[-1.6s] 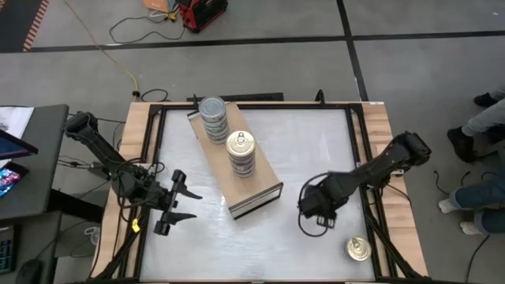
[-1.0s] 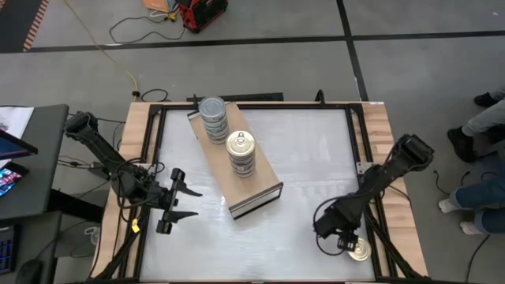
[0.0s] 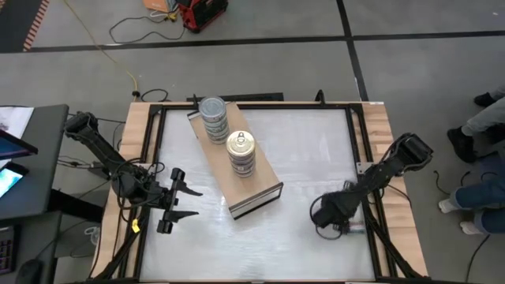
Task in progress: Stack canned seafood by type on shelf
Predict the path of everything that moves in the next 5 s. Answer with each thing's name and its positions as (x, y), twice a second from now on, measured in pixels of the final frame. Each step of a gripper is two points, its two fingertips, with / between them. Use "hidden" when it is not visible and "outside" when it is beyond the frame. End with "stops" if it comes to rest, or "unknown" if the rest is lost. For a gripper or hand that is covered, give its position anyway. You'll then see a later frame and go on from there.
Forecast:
gold-lidded can with red and blue label: (353, 226) hidden hidden hidden hidden (301, 181) (265, 169) (244, 145) (240, 137) stops
robot's left gripper: (202, 197)/(198, 213) (203, 197)/(199, 214) (203, 198)/(199, 215) (203, 199)/(199, 215) (203, 198)/(199, 214) (203, 195)/(200, 211) (198, 185)/(196, 201) (193, 177)/(190, 192) stops
robot's right gripper: (350, 210)/(350, 210) (329, 223)/(333, 207) (347, 234)/(348, 214) (350, 232)/(350, 213) (347, 225)/(347, 214) (311, 193)/(314, 181) (269, 190)/(270, 175) (246, 147)/(246, 137) (245, 142)/(244, 131) (243, 146)/(243, 130) (248, 141)/(247, 126)

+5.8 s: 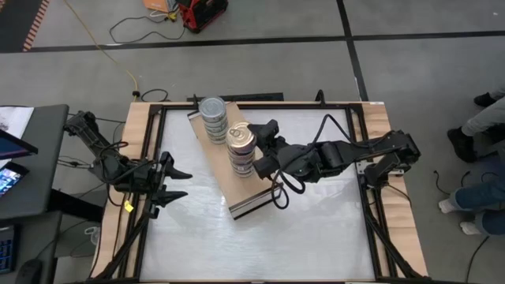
robot's left gripper: (192, 178)/(188, 193) (192, 178)/(188, 194) (192, 181)/(188, 196) (187, 194)/(181, 210) (186, 213)/(176, 228) (179, 219)/(168, 231) (179, 215)/(168, 225) (180, 212)/(169, 222) (197, 178)/(194, 190) stops
robot's right gripper: (253, 136)/(249, 124) (253, 135)/(249, 123) (254, 136)/(250, 123) (285, 146)/(290, 126) (297, 186)/(301, 167) (307, 186)/(310, 169) (315, 176)/(318, 161) (317, 170)/(321, 155) (317, 150)/(324, 139) (314, 154)/(322, 143) (313, 158)/(320, 146)

